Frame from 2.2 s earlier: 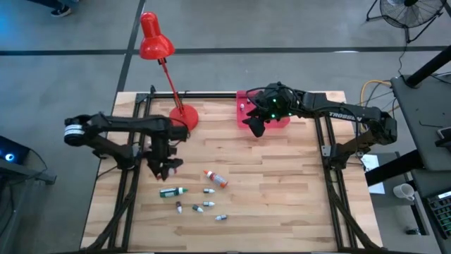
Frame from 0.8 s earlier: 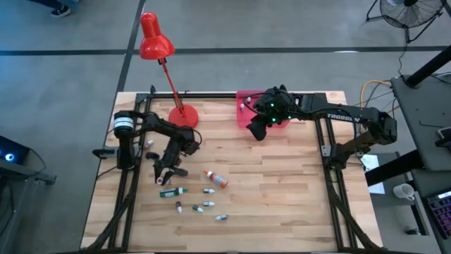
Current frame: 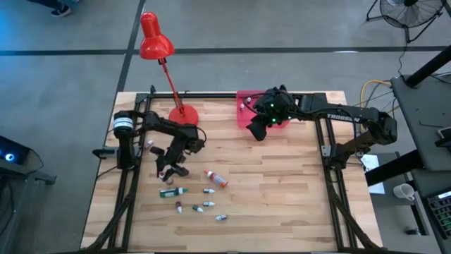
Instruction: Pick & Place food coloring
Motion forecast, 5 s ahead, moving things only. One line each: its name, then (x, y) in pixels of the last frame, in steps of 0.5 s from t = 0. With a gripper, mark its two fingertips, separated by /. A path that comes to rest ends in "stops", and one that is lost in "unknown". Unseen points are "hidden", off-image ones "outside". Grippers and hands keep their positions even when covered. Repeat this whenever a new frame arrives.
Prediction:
robot's left gripper: (160, 177)/(164, 180) (162, 173)/(168, 178) (170, 166)/(175, 172) (198, 143)/(201, 151) (179, 152)/(187, 154) (166, 168)/(175, 170) (168, 172)/(176, 173) (167, 171)/(174, 173) (170, 170)/(174, 171) (190, 141)/(194, 143) (226, 108)/(229, 110)
robot's right gripper: (247, 128)/(251, 122) (247, 129)/(251, 123) (248, 131)/(252, 124) (249, 131)/(252, 124) (248, 130)/(252, 124) (248, 130)/(252, 124) (248, 130)/(252, 124) (249, 131)/(253, 125) (249, 131)/(253, 125) (262, 118)/(267, 112) (277, 116)/(284, 112)

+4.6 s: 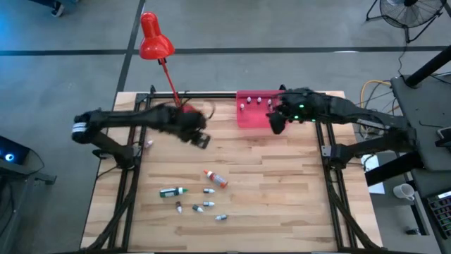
pink tray: (263, 109) (263, 109) (263, 109) (263, 109) (256, 111) (251, 112) stops
large orange food coloring bottle: (281, 99) (281, 99) (281, 99) (281, 99) (276, 102) (271, 104) stops
large orange food coloring bottle: hidden (283, 116) hidden hidden (273, 119) stops
small white-capped bottle: (242, 107) hidden hidden hidden hidden hidden hidden hidden (231, 110) stops
small white-capped bottle: (249, 100) (249, 100) (249, 100) (249, 100) (243, 102) hidden hidden hidden (238, 103) stops
small white-capped bottle: (259, 100) (259, 100) (259, 100) (259, 100) (253, 102) (249, 104) stops
small white-capped bottle: (269, 102) (269, 102) (269, 102) (269, 102) (264, 105) (259, 107) stops
small white-capped bottle: (272, 108) (272, 108) (272, 108) (272, 108) (266, 110) (261, 111) stops
robot's left gripper: (195, 136)/(199, 138) (228, 106)/(231, 109) (240, 103)/(243, 105) (239, 105)/(242, 108) (232, 113)/(234, 116) (228, 116)/(230, 119) (230, 115)/(233, 118) (227, 113)/(230, 116) (200, 118)/(203, 122) (168, 138)/(172, 141) (150, 143)/(155, 146)
robot's right gripper: (266, 115)/(272, 109) (278, 117)/(284, 113) stops

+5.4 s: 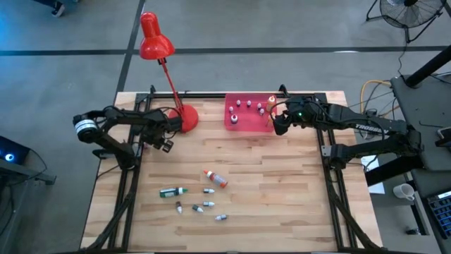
small purple food coloring bottle: (149, 144) (147, 144) (147, 145) hidden hidden hidden (158, 145) stops
robot's left gripper: (149, 142)/(154, 144) (146, 142)/(150, 144) (145, 144)/(149, 147) (148, 145)/(152, 148) (155, 143)/(159, 145) (158, 144)/(162, 146) (159, 143)/(163, 145) (162, 141)/(166, 144) (161, 143)/(164, 145) stops

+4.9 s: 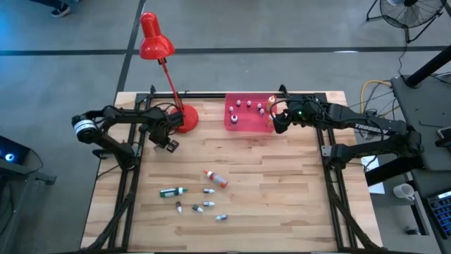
small purple food coloring bottle: (159, 145) hidden (218, 112) (228, 117) (237, 121) (245, 133) (250, 149) (250, 155) stops
robot's left gripper: (160, 143)/(162, 144) (176, 133)/(177, 134) (220, 110)/(221, 111) (240, 102)/(240, 103) (245, 114)/(245, 116) (246, 135)/(246, 137) (255, 146)/(255, 148) (254, 154)/(255, 156) (253, 155)/(253, 157) (248, 156)/(249, 161) (237, 153)/(238, 158)
robot's right gripper: (276, 116)/(283, 111) (276, 116)/(283, 111) (268, 120)/(274, 115) (250, 121)/(252, 112) (249, 120)/(251, 112) (260, 140)/(259, 131) (268, 145)/(269, 136) (268, 143)/(269, 135) (268, 143)/(269, 135) (268, 145)/(268, 137) (258, 156)/(256, 148)

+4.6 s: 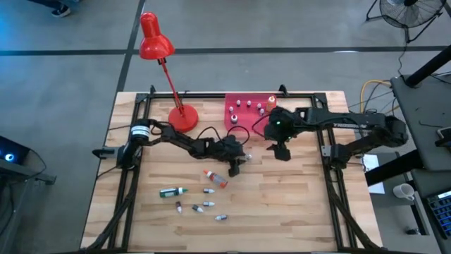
robot's left gripper: (246, 155)/(247, 160) (233, 152)/(235, 157) (216, 147)/(218, 151) (213, 146)/(216, 151) (213, 146)/(216, 151) (213, 146)/(216, 151) (215, 131)/(218, 135) (196, 117)/(198, 119) (184, 115)/(186, 118) (182, 118)/(185, 121) (183, 119)/(185, 121)
robot's right gripper: (267, 150)/(266, 141) (256, 159)/(255, 150) (251, 160)/(249, 152) (249, 159)/(249, 153) (250, 161)/(249, 156) (250, 159)/(249, 156) (240, 136)/(241, 134) (247, 112)/(247, 110) stops

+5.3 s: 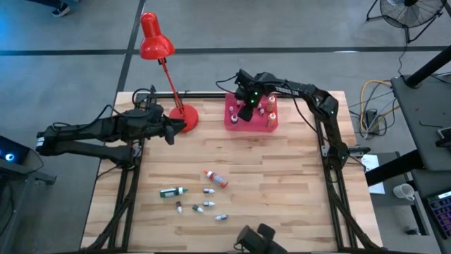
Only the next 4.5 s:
robot's left gripper: (183, 119)/(185, 121) (184, 121)/(187, 124) (189, 145)/(191, 150) (201, 158)/(200, 163) (203, 163)/(202, 168) (207, 170)/(206, 176) (208, 174)/(207, 179) (213, 175)/(212, 180) (214, 175)/(213, 180) (219, 174)/(218, 180)
robot's right gripper: (244, 114)/(246, 110) (244, 121)/(245, 116) (244, 142)/(244, 137) (255, 155)/(254, 149) (254, 168)/(253, 162) (253, 183)/(253, 178) (236, 183)/(238, 178) (232, 186)/(236, 183) (229, 186)/(233, 184) (233, 186)/(235, 184)

